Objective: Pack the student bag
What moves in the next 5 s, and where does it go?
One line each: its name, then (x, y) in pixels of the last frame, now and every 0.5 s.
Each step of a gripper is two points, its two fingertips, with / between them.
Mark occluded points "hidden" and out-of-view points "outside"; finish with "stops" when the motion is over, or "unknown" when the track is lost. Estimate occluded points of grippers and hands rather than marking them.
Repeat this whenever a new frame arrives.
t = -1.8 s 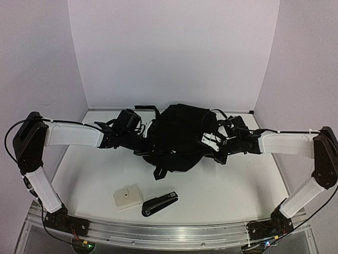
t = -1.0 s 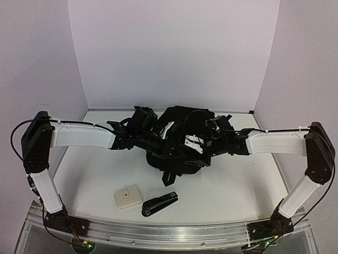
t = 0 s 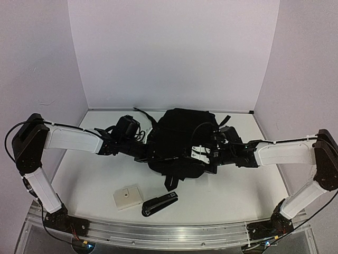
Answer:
black backpack: (183, 143) (186, 142) (188, 142) (189, 142) (190, 142) (193, 141) (193, 141) (193, 141) (194, 141) (194, 142) (197, 142)
left gripper: (156, 160)/(157, 158) (157, 155)/(158, 152) (159, 155)/(160, 152) (162, 158)/(163, 156) (164, 161)/(165, 158) (156, 150)/(156, 148) (161, 148)/(162, 146) (161, 147)/(162, 145) stops
right gripper: (193, 166)/(194, 162) (202, 159)/(203, 156) (204, 158)/(205, 155) (200, 161)/(201, 157) (197, 163)/(198, 160) (210, 158)/(211, 155) (215, 158)/(219, 151) (194, 159)/(197, 154) (187, 161)/(189, 157) (193, 163)/(195, 160) (203, 163)/(204, 160)

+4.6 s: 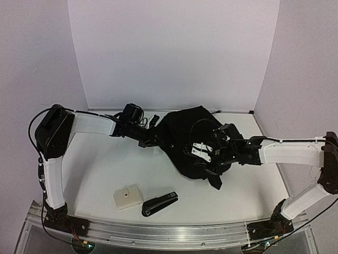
black backpack: (194, 142) (197, 142) (186, 137) (178, 132) (178, 132) (178, 132) (178, 135) (177, 139) (178, 140) (181, 146) (181, 147)
left gripper: (161, 144)/(162, 142) (163, 146)/(163, 144) (146, 130)/(146, 127) (130, 132)/(138, 125) (151, 151)/(155, 142) (155, 150)/(158, 143) (140, 136)/(141, 131) (138, 131)/(142, 124) (146, 148)/(149, 141) stops
right gripper: (194, 164)/(195, 161) (205, 163)/(207, 160) (212, 144)/(212, 141) (213, 128)/(210, 123) (208, 110)/(203, 105) (210, 120)/(208, 114) (216, 137)/(214, 133) (211, 134)/(207, 130) (211, 148)/(205, 140) (203, 159)/(198, 154) (186, 161)/(182, 157)

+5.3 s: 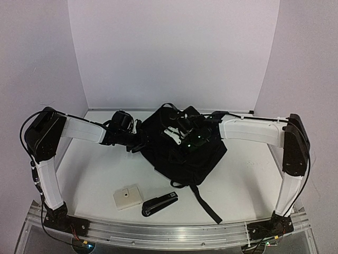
left gripper: (146, 146)/(148, 142) (146, 145)/(147, 142) (145, 144)/(146, 141) (144, 143)/(144, 141) (143, 142)/(143, 140) (143, 141)/(143, 139) (143, 140)/(143, 138) (145, 146)/(146, 143) (147, 164)/(153, 161) (154, 194)/(164, 188) (162, 212)/(164, 200)
right gripper: (174, 162)/(170, 158) (176, 157)/(172, 153) (178, 152)/(175, 148) (182, 145)/(180, 141) (193, 132)/(191, 130) (201, 123)/(199, 121) (201, 119)/(199, 116) (200, 116)/(198, 113) (209, 110)/(203, 106) (220, 112)/(211, 106) (225, 115)/(215, 109)

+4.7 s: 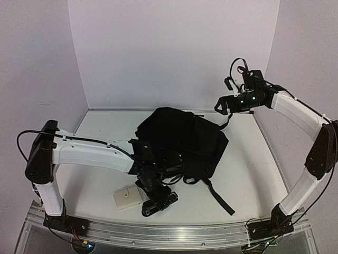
black backpack: (183, 143) (183, 143) (183, 143) (183, 143) (183, 143) (183, 143) (183, 143) (182, 147) (181, 153) stops
black stapler: (160, 204) (160, 204) (162, 208) (161, 193) (155, 175) (149, 160) (141, 154) (139, 150) stops
left gripper: (160, 208)/(169, 201) (164, 214)/(161, 200) (166, 211)/(161, 203) (166, 196)/(160, 190) (156, 177)/(158, 173) (146, 160)/(154, 158) (138, 154)/(146, 151) (135, 150)/(143, 148) stops
right gripper: (223, 115)/(214, 109) (226, 116)/(216, 110) (224, 117)/(214, 111) (223, 116)/(212, 111) (205, 129)/(198, 123) (189, 139)/(184, 134) (181, 142)/(177, 137) (183, 141)/(180, 137) (190, 134)/(188, 129) (188, 142)/(184, 137) (183, 153)/(179, 148)

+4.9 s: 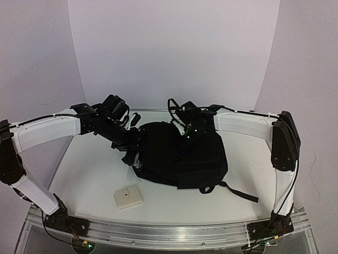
black stapler: (139, 150) (139, 149) (147, 144) (167, 143) (178, 147) (184, 143) (186, 143) stops
left gripper: (136, 150)/(144, 148) (136, 149)/(144, 147) (145, 145)/(152, 142) (169, 146)/(176, 142) (182, 149)/(187, 144) (186, 142)/(191, 138) (189, 141)/(193, 137) (187, 137)/(192, 133) (187, 136)/(192, 132) (179, 139)/(188, 132) (177, 141)/(187, 134)
right gripper: (182, 153)/(177, 149) (187, 150)/(184, 147) (190, 133)/(189, 130) (192, 131)/(190, 128) (196, 132)/(194, 129) (197, 133)/(195, 130) (196, 133)/(195, 130) (197, 132)/(195, 129) stops

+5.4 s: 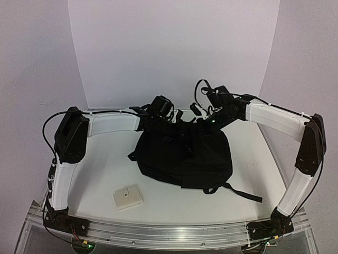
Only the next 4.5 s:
black stapler: (189, 145) (189, 145) (190, 146) (196, 147) hidden hidden hidden hidden hidden hidden
left gripper: (184, 140)/(191, 135) (179, 145)/(186, 139) (184, 151)/(189, 147) (192, 152)/(196, 148) (188, 147)/(192, 144) (190, 145)/(194, 143) (192, 146)/(196, 144) stops
right gripper: (197, 134)/(195, 131) (197, 133)/(195, 130) (197, 133)/(195, 130) (199, 132)/(198, 129) (200, 132)/(198, 129) (202, 131)/(200, 128) (204, 132)/(202, 129) stops

